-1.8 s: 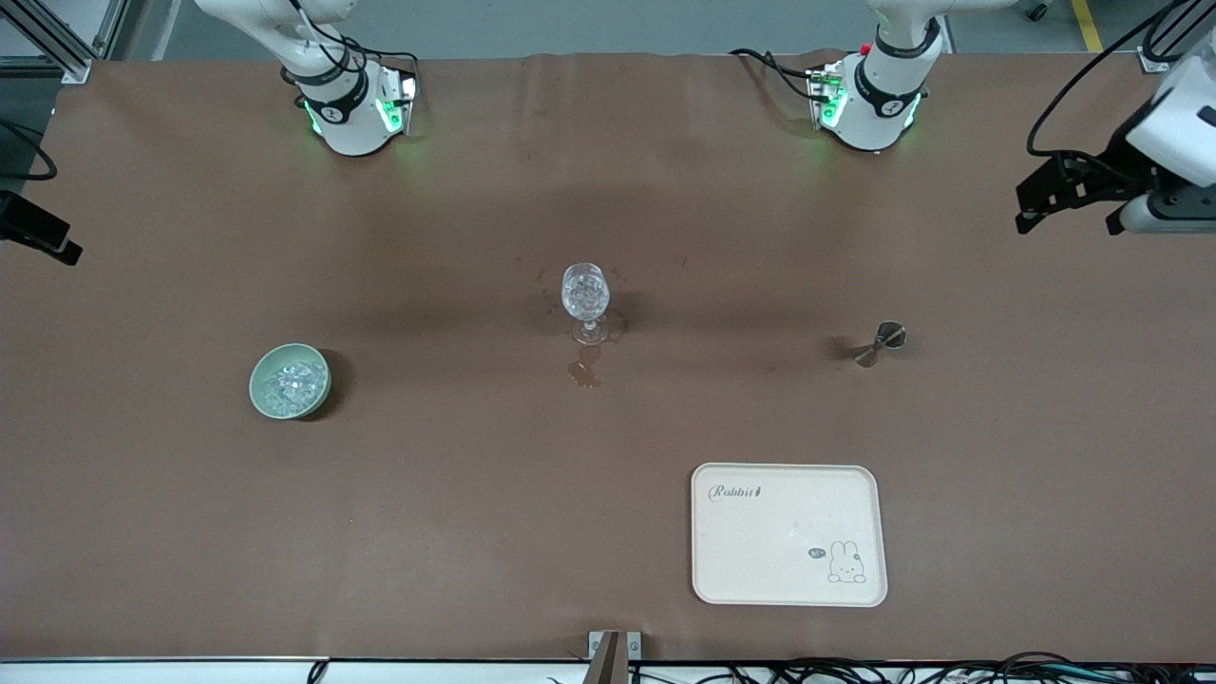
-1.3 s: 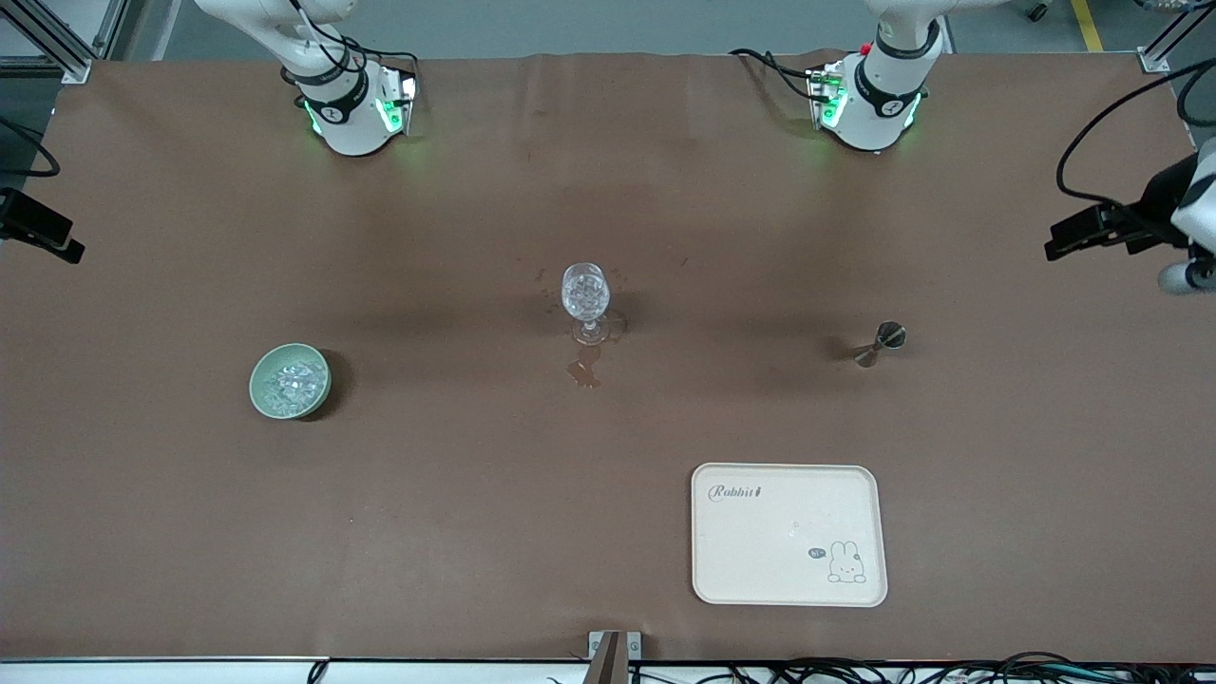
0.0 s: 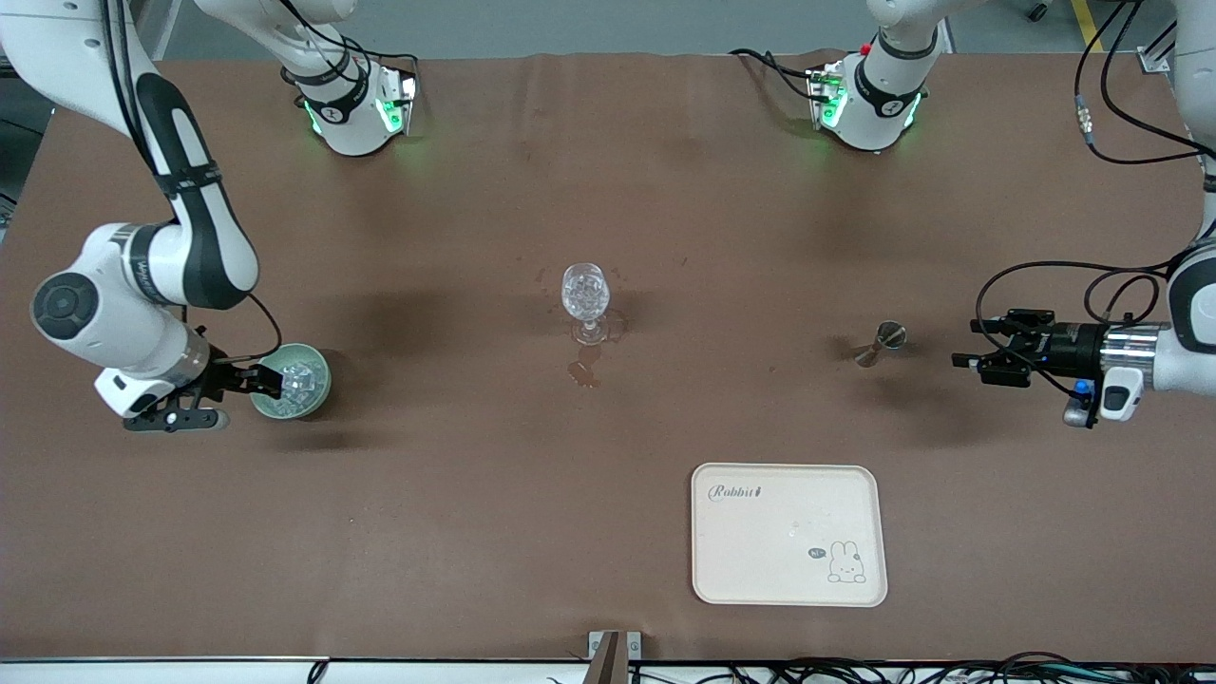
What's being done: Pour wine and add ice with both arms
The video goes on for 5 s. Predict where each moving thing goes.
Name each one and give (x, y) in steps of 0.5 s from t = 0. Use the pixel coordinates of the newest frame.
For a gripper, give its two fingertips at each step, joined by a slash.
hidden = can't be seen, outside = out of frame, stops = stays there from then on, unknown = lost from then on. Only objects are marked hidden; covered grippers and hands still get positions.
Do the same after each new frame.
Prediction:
steel jigger: (880, 344) (880, 344) (880, 344) (880, 344) (876, 346) (870, 348) (865, 351) (850, 357) (831, 366) (828, 368) (789, 347)
clear ice cube: (295, 382) (295, 382) (295, 382) (295, 382) (291, 382) (285, 383) (279, 384) (207, 344) (101, 285) (78, 228) (78, 224)
robot's left gripper: (953, 359)/(969, 327) (928, 366)/(939, 328) (909, 373)/(917, 336) (887, 378)/(894, 341) (873, 374)/(880, 339) (866, 367)/(873, 338) (855, 356)/(858, 346) (835, 356)/(838, 346) (818, 371)/(821, 361) (820, 377)/(823, 366) (777, 358)/(781, 346)
robot's right gripper: (220, 396)/(274, 393) (251, 390)/(292, 388) (261, 389)/(293, 386) (266, 390)/(294, 388) (268, 390)/(292, 389) (274, 390)/(287, 389) (272, 390)/(285, 389) (195, 393)/(210, 394) (73, 310)/(91, 312) (52, 235)/(71, 238) (53, 238)/(72, 240)

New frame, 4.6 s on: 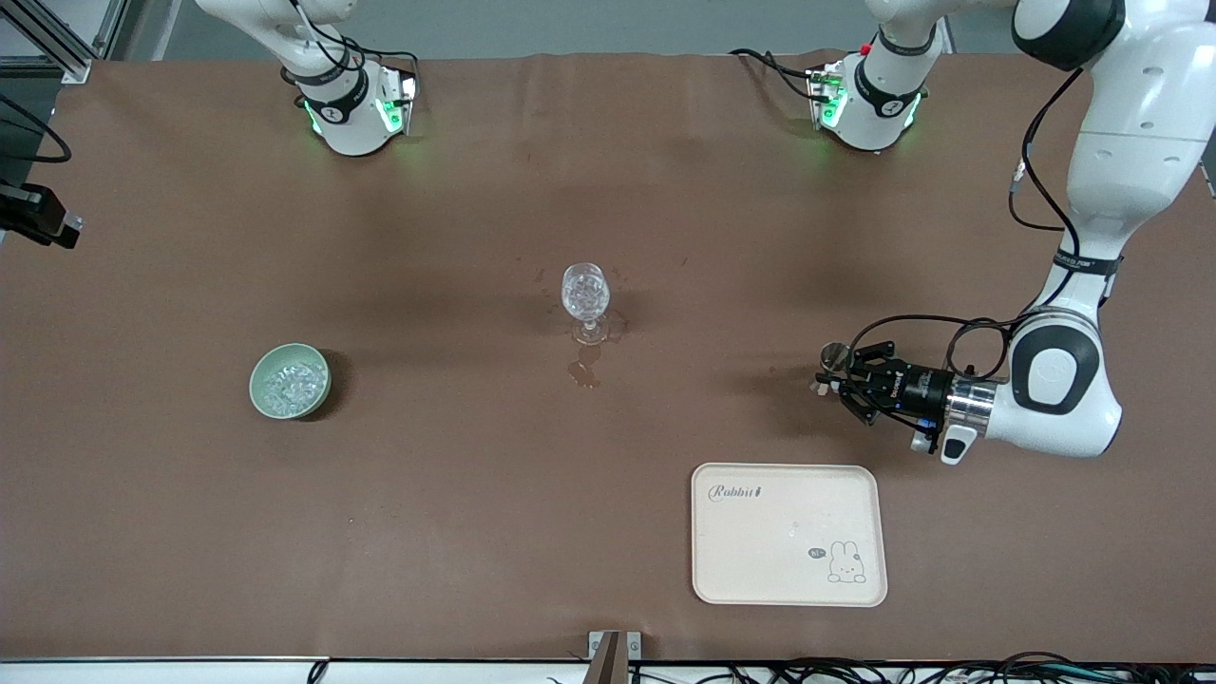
steel jigger: (828, 369) (776, 341) (700, 301) (643, 270) (617, 261) (603, 262) (604, 274) (607, 279) (612, 280) stops
robot's left gripper: (816, 375)/(819, 364) (762, 349)/(767, 337) (687, 311)/(693, 299) (639, 283)/(646, 272) (620, 276)/(626, 265) (619, 279)/(624, 268) (621, 291)/(626, 279) (613, 299)/(617, 287) (620, 296)/(624, 284) (627, 286)/(632, 274) (624, 282)/(629, 271)

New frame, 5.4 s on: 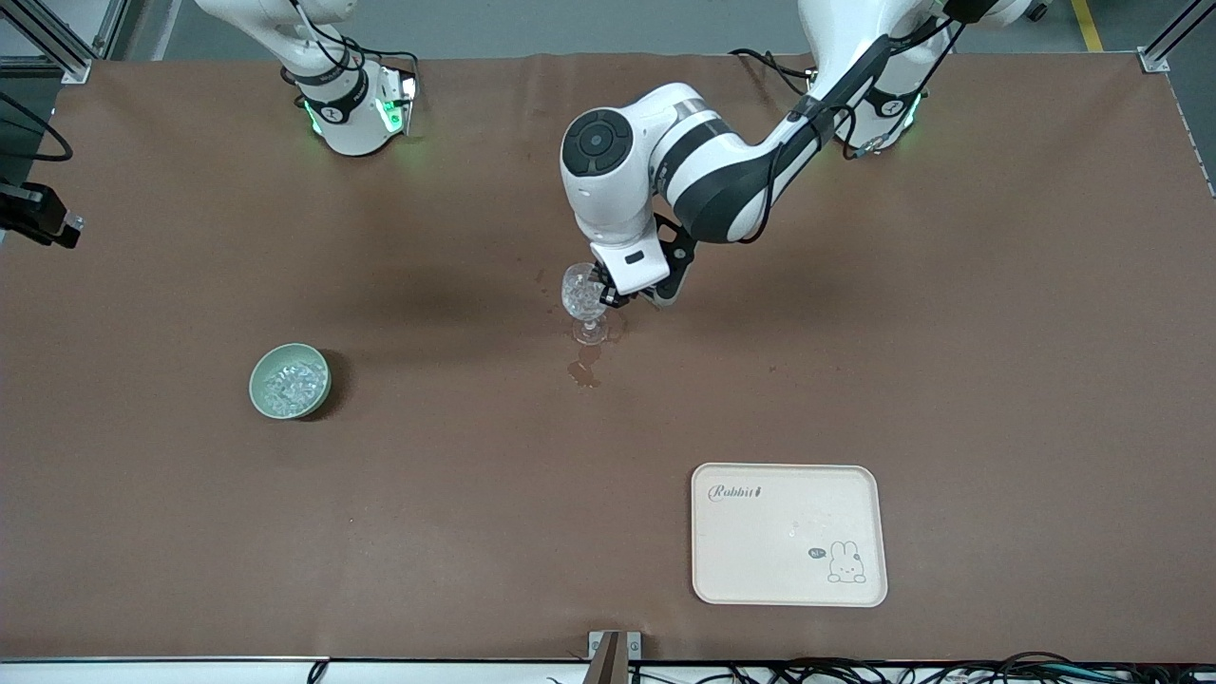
steel jigger: (623, 287) (631, 293) (628, 291) (638, 302) (689, 367) (748, 433) (823, 481) (831, 492) stops
clear ice cube: (78, 224) (78, 224) (78, 224) (78, 224) (173, 218) (290, 211) (464, 210) (528, 249) (591, 287) stops
robot's left gripper: (629, 292)/(634, 281) (627, 297)/(633, 286) (625, 297)/(632, 287) (630, 305)/(637, 295) (675, 366)/(679, 353) (764, 452)/(764, 438) (821, 495)/(818, 482) (836, 511)/(832, 498) (828, 513)/(824, 501) (820, 517)/(811, 489) (843, 525)/(831, 470)
robot's right gripper: (55, 238)/(74, 241) (55, 238)/(74, 241) (55, 238)/(74, 241) (54, 238)/(74, 240) (73, 240)/(92, 242) (274, 215)/(292, 218) (470, 216)/(486, 220) (553, 250)/(567, 254) (572, 275)/(586, 279) stops

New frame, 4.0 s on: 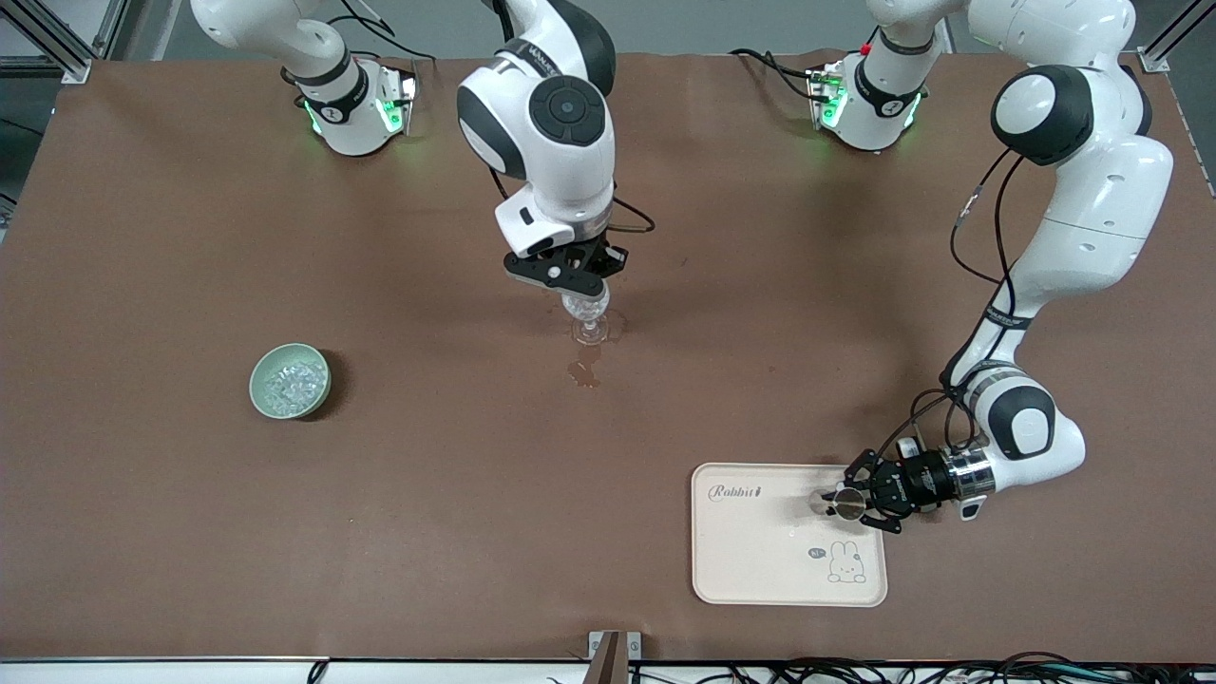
robot's left gripper: (828, 513)/(824, 501) (820, 517)/(811, 489) (843, 525)/(831, 470) (888, 508)/(886, 451) (895, 473)/(916, 423) (920, 377)/(981, 354) (949, 323)/(1031, 313) (944, 240)/(1026, 240) (912, 222)/(993, 226) (946, 227)/(1027, 229) (1002, 229)/(1086, 229)
robot's right gripper: (572, 274)/(586, 278) (575, 282)/(589, 286) (572, 278)/(585, 282) (571, 277)/(585, 281) (564, 274)/(589, 282) (523, 275)/(565, 289) (322, 276)/(395, 297) (106, 271)/(186, 292) outside/(47, 271) outside/(71, 260) outside/(72, 250)

